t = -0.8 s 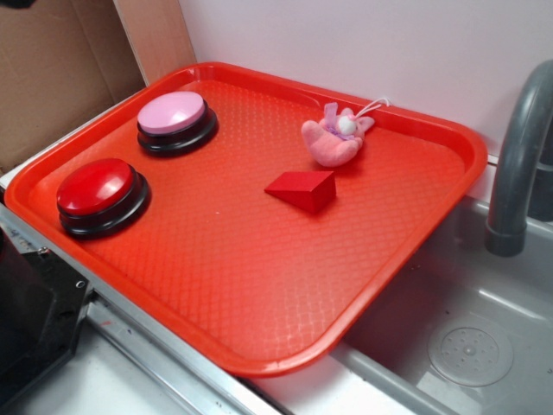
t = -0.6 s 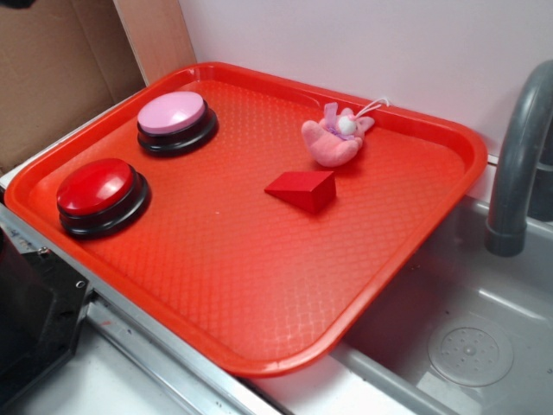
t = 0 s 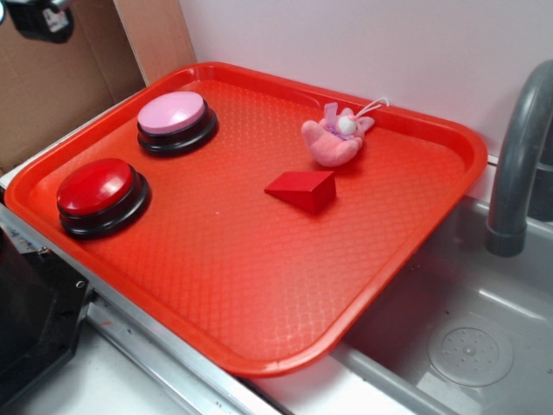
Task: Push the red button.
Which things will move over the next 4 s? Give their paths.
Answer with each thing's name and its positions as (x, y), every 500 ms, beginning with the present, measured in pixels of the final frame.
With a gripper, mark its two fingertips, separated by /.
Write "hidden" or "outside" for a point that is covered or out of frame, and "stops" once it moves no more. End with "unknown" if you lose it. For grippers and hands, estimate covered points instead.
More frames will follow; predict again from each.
robot's right gripper: (18, 30)/(71, 43) (47, 107)/(101, 133) (54, 146)/(101, 169) (91, 161)/(139, 182) (54, 127)/(104, 142) (24, 104)/(74, 116) (20, 98)/(76, 109) (16, 85)/(72, 96) (12, 74)/(69, 84)

